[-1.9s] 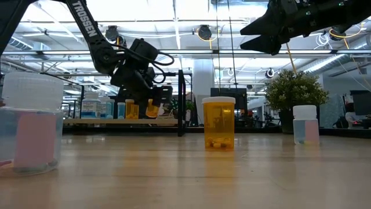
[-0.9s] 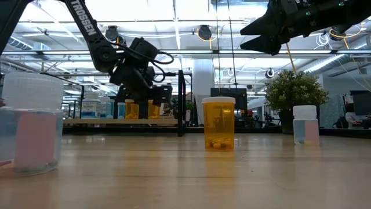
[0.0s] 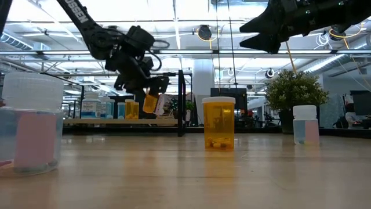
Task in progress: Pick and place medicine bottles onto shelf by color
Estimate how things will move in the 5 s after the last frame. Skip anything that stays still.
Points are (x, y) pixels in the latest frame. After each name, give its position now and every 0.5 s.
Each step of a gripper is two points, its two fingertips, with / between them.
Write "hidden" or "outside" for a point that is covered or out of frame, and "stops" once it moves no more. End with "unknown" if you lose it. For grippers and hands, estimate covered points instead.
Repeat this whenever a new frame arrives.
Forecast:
amber pill bottle: (151, 102) (151, 105) (151, 106) (152, 108) stops
amber pill bottle: (219, 124) (219, 124) (219, 124) (219, 124) (219, 124) (219, 124) (219, 124) (219, 124) (219, 124) (219, 124) (197, 96)
robot's left gripper: (148, 95)/(159, 95) (148, 99)/(159, 99) (148, 103)/(159, 104) (148, 105)/(160, 106) (147, 90)/(161, 91) (142, 61)/(151, 58) (130, 35)/(134, 26) (102, 37)/(99, 18) (96, 44)/(92, 25) stops
robot's right gripper: (239, 30)/(240, 45) (239, 31)/(240, 45) (239, 30)/(240, 45) (239, 30)/(240, 45) (239, 30)/(240, 44) (248, 20)/(243, 44) (251, 6)/(235, 41) (216, 65)/(212, 81) (215, 89)/(210, 99) (213, 109)/(208, 114) (205, 103)/(204, 109)

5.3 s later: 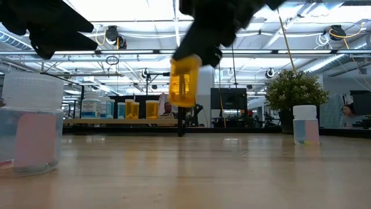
amber pill bottle: (184, 80) (160, 42) (155, 42) (152, 65) (147, 93) (146, 100) (146, 105) (146, 107) stops
robot's left gripper: (97, 45)/(93, 28) (101, 58)/(98, 48) (104, 80)/(105, 74) (108, 83)/(110, 79) (112, 86)/(114, 83) (112, 86)/(114, 82) (112, 86)/(114, 82) (112, 86)/(114, 82) (112, 87)/(114, 83) (112, 87)/(113, 83) (114, 79)/(110, 71)
robot's right gripper: (174, 61)/(176, 73) (149, 20)/(155, 32) (154, 27)/(160, 35) (140, 56)/(146, 62) (141, 83)/(147, 86) (140, 90)/(145, 91) (140, 98)/(145, 98) (140, 98)/(145, 98) (140, 98)/(147, 98) (139, 96)/(146, 95) (142, 62)/(150, 63)

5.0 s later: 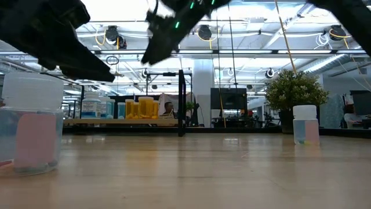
clear pill bottle with pink label: (30, 124) (30, 124) (30, 124) (30, 124) (38, 122) (68, 126) (104, 136) (126, 141) (146, 140) (161, 139) (158, 140)
robot's left gripper: (114, 79)/(110, 71) (76, 23)/outside (70, 35)/outside (66, 103)/outside (64, 101)/(28, 97) (94, 91)/(69, 85) (109, 77)/(96, 71) (124, 112)/(115, 97) (134, 154)/(138, 144) (155, 141)/(152, 140) (151, 135)/(138, 137)
robot's right gripper: (142, 62)/(150, 63) outside/(177, 12) (187, 24)/(191, 34) outside/(211, 19) outside/(216, 20) (224, 4)/(218, 24) (223, 22)/(217, 35) (229, 40)/(223, 50) (232, 45)/(227, 56) stops

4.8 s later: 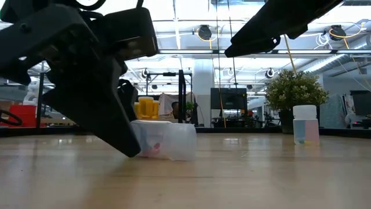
clear pill bottle with pink label: (162, 140) (154, 141) (157, 142) (161, 140) (171, 52) (172, 0) hidden (199, 1) (204, 2) (209, 3) (214, 4)
robot's left gripper: (145, 151)/(137, 154) (185, 95)/(165, 89) (193, 132)/(165, 146) (187, 140)/(172, 149) (199, 91)/(192, 91) outside outside outside outside outside outside
robot's right gripper: (231, 45)/(226, 56) (232, 46)/(227, 56) (242, 45)/(235, 55) (248, 32)/(240, 46) (249, 35)/(241, 50) outside/(217, 19) outside/(202, 9) outside/(194, 12) outside/(193, 9) outside/(197, 17) outside/(203, 18)

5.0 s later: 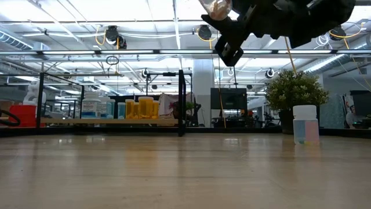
clear pill bottle with pink label: (214, 4) (223, 5) (219, 10) (214, 15) (210, 20) (202, 32) (201, 36) (202, 36) (200, 33) (199, 29) (198, 29)
robot's left gripper: outside outside outside outside (212, 8)/(204, 5) (197, 27)/(199, 21) (196, 32)/(202, 24) (197, 31)/(203, 23) (202, 17)/(199, 11) (195, 26)/(184, 24) (196, 22)/(190, 21)
robot's right gripper: outside/(203, 18) outside/(213, 18) (228, 3)/(215, 26) (228, 4)/(215, 27) (217, 15)/(202, 46) (202, 43)/(205, 50) (203, 46)/(206, 49) (203, 48)/(206, 51) (202, 38)/(201, 50) (203, 33)/(199, 47) (203, 32)/(198, 47)

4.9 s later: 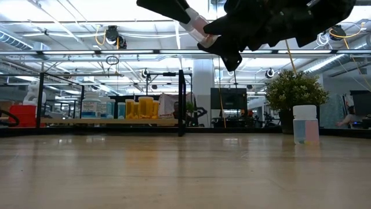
clear pill bottle with pink label: (199, 28) (194, 31) (160, 27) (163, 49) (166, 71) (169, 93) (170, 100) (170, 106) (170, 108) stops
robot's left gripper: (196, 23)/(189, 22) (191, 26)/(185, 25) (161, 23)/(154, 22) (155, 41)/(152, 42) (167, 68)/(163, 70) (169, 84)/(165, 86) (170, 95)/(167, 97) (171, 102)/(168, 104) (169, 104)/(166, 106) (169, 104)/(165, 106) (167, 100)/(163, 103)
robot's right gripper: (203, 33)/(198, 47) (202, 29)/(197, 45) (208, 34)/(204, 51) (224, 45)/(218, 60) (229, 48)/(223, 63) (236, 52)/(228, 67) (239, 52)/(230, 67) stops

